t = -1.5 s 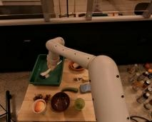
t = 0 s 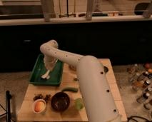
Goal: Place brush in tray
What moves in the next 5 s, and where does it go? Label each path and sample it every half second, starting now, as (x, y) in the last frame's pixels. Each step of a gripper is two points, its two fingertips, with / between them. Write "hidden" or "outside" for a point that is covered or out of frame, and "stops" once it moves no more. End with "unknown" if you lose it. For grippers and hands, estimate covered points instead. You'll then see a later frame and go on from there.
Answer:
white dish brush: (49, 70) (50, 71) (51, 73) stops
robot's right gripper: (51, 72)/(48, 71) (55, 74)/(45, 70) (57, 74)/(45, 69) (58, 74)/(45, 68) (58, 72)/(45, 65) stops

